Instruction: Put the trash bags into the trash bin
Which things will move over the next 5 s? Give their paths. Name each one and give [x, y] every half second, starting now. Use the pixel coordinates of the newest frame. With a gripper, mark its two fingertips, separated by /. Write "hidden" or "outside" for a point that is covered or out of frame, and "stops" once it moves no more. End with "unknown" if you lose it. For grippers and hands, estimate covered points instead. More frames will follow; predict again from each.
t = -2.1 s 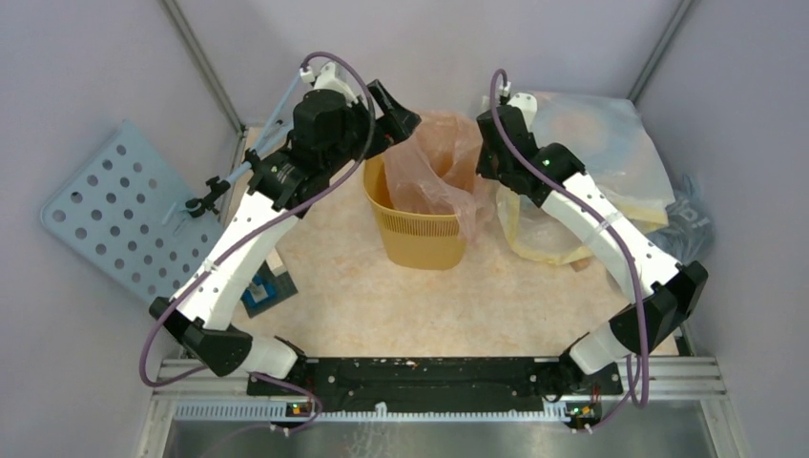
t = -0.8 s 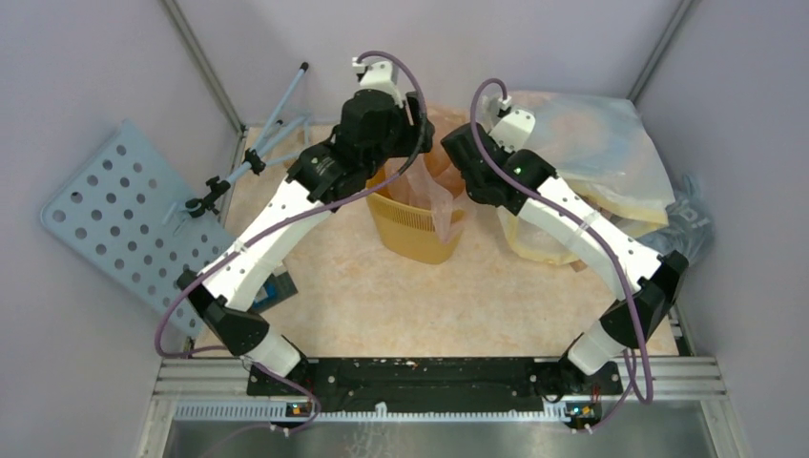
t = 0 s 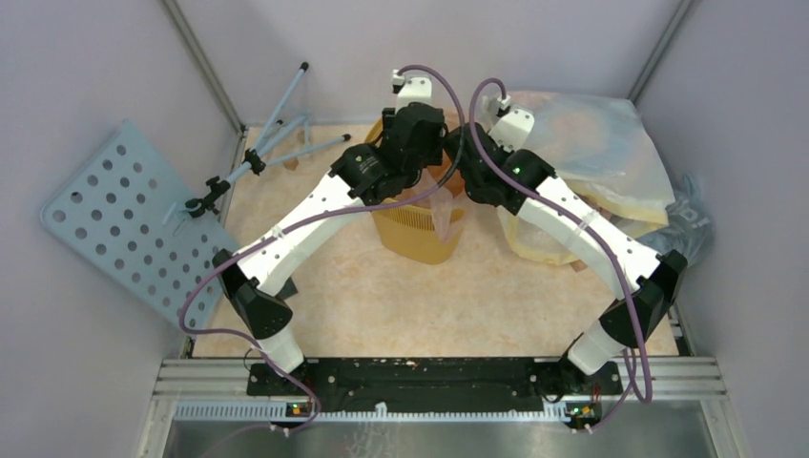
pink translucent trash bag: [432, 164] [430, 164] [427, 160] [425, 156] [421, 156] [418, 158] [416, 163] [414, 163] [416, 163] [416, 171] [416, 174]
robot's left gripper: [405, 142]/[431, 142] [404, 148]/[421, 148] [408, 149]/[408, 149] [385, 145]/[385, 145] [350, 162]/[350, 162] [352, 170]/[352, 170] [347, 192]/[347, 192] [347, 185]/[347, 185] [343, 179]/[350, 178] [303, 181]/[339, 177] [292, 182]/[331, 179]
robot's right gripper: [482, 165]/[483, 165] [481, 164]/[482, 164] [482, 163]/[482, 164] [483, 163]/[484, 163] [484, 162]/[484, 163] [483, 162]/[484, 162] [483, 161]/[484, 161] [479, 157]/[480, 157] [475, 150]/[476, 150] [471, 156]/[472, 156] [471, 158]/[472, 158]

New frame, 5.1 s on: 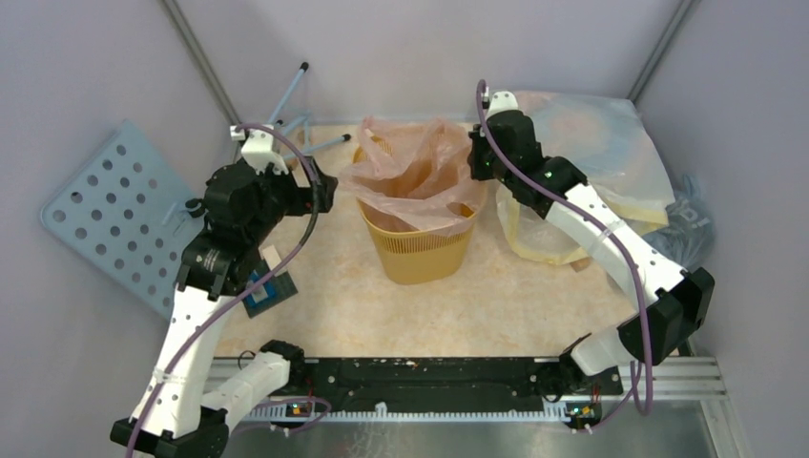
pink translucent trash bag: [416, 175] [417, 178] [418, 178] [420, 180] [418, 184] [416, 193] [413, 203] stops
yellow plastic trash bin: [417, 205] [418, 207] [418, 207] [417, 209] [415, 214] [414, 222] [412, 231] stops
robot's left gripper: [295, 179]/[334, 179] [299, 202]/[337, 203] [321, 199]/[353, 212] [269, 158]/[311, 172] [322, 136]/[358, 138] [317, 118]/[352, 118] [322, 135]/[352, 136] [340, 178]/[360, 180] [339, 171]/[339, 171] [315, 189]/[315, 189] [327, 212]/[327, 212]
robot's right gripper: [471, 158]/[472, 158] [471, 159]/[472, 159] [471, 159]/[472, 159] [466, 158]/[466, 158] [462, 160]/[462, 160] [454, 167]/[455, 167] [451, 170]/[451, 170] [451, 171]/[452, 170] [451, 171]/[452, 170] [450, 170]/[451, 170] [449, 176]/[455, 173]

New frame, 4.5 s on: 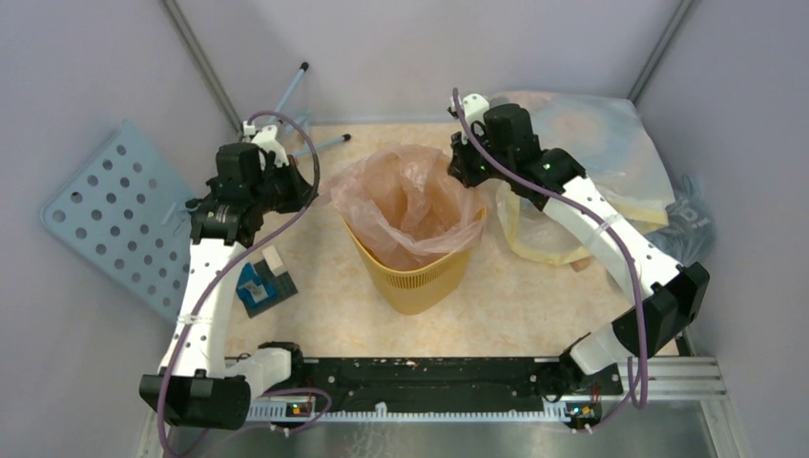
robot's left gripper: [316, 192]/[316, 192] [328, 211]/[328, 211] [330, 209]/[330, 209] [331, 208]/[331, 208] [331, 207]/[331, 207] [333, 212]/[333, 212] [341, 223]/[341, 223] [341, 217]/[341, 217] [340, 216]/[340, 216] [341, 231]/[341, 231] [340, 226]/[340, 226]
robot's right gripper: [450, 170]/[451, 170] [449, 178]/[457, 173] [449, 175]/[480, 160] [495, 191]/[518, 187] [490, 208]/[508, 208] [490, 223]/[495, 223] [479, 232]/[483, 232] [484, 233]/[491, 232] [476, 247]/[485, 244] [484, 248]/[499, 244] [498, 226]/[513, 218]

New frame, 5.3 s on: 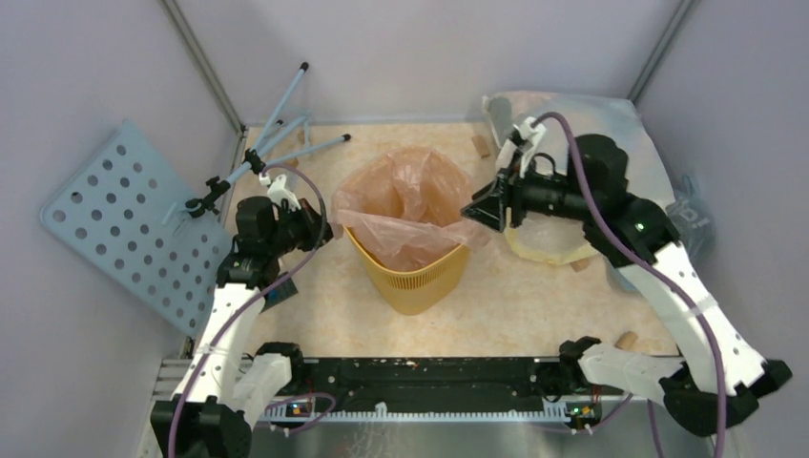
yellow plastic trash bin: [411, 232] [411, 232] [411, 232] [411, 232] [411, 232] [411, 232] [412, 232] [412, 232] [412, 225] [416, 214] [416, 213]
robot's right gripper: [461, 210]/[471, 198] [399, 217]/[406, 205] [393, 242]/[395, 234] [398, 259]/[399, 256] [396, 248]/[408, 224] [375, 256]/[380, 245] [380, 266]/[380, 257] [381, 285]/[383, 279] [403, 305]/[409, 281] [419, 276]/[437, 241] [463, 211]/[491, 201]

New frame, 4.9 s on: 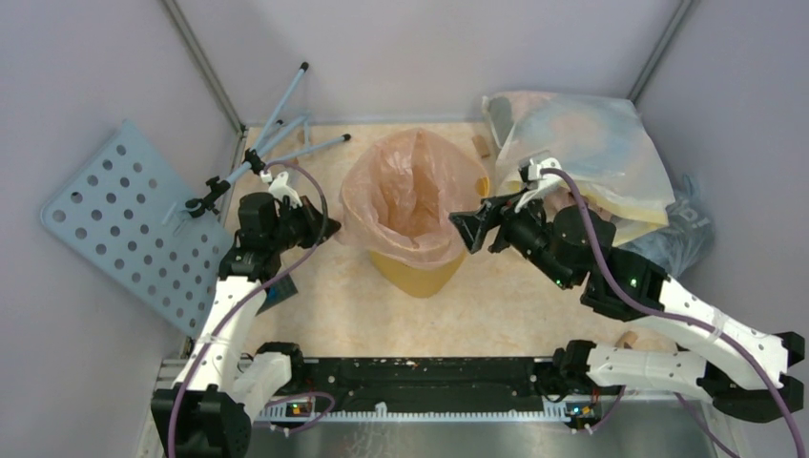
robot's left gripper: [339, 224]/[339, 224] [340, 222]/[340, 222] [341, 222]/[341, 222] [341, 222]/[341, 222] [342, 223]/[342, 223] [346, 222]/[346, 222] [351, 232]/[351, 232] [350, 230]/[350, 230] [350, 229]/[350, 229] [351, 228]/[351, 228] [353, 237]/[353, 237]
robot's right gripper: [453, 212]/[481, 199] [525, 185]/[538, 190] [494, 199]/[501, 203] [491, 196]/[495, 200] [486, 200]/[487, 200] [486, 211]/[486, 212] [480, 229]/[481, 229] [495, 206]/[505, 208] [481, 213]/[486, 214] [479, 221]/[479, 221] [475, 228]/[475, 228]

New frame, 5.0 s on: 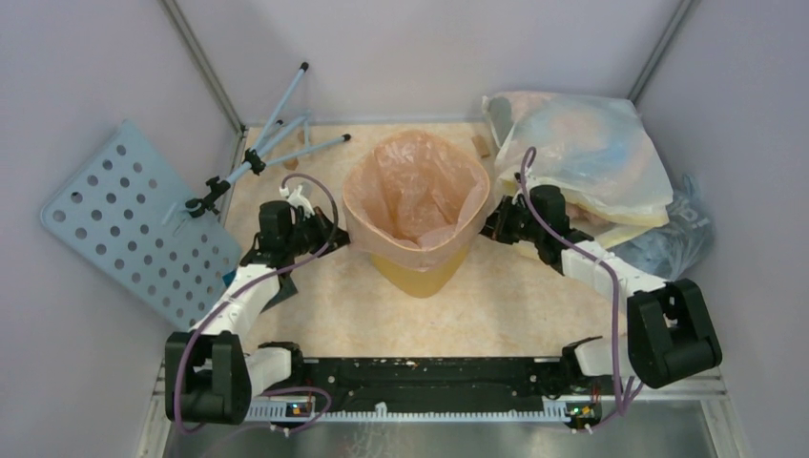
robot's left gripper: [353, 237]/[353, 237] [330, 232]/[348, 224] [321, 227]/[341, 220] [332, 245]/[351, 237] [341, 248]/[356, 241] [350, 242]/[355, 239] stops
robot's right gripper: [475, 228]/[475, 228] [484, 210]/[504, 212] [503, 164]/[517, 160] [416, 181]/[416, 180] [412, 210]/[412, 210] [411, 224]/[411, 224] [422, 245]/[422, 245] [423, 252]/[423, 251] [421, 256]/[422, 255] [422, 248]/[423, 248] [420, 238]/[420, 238]

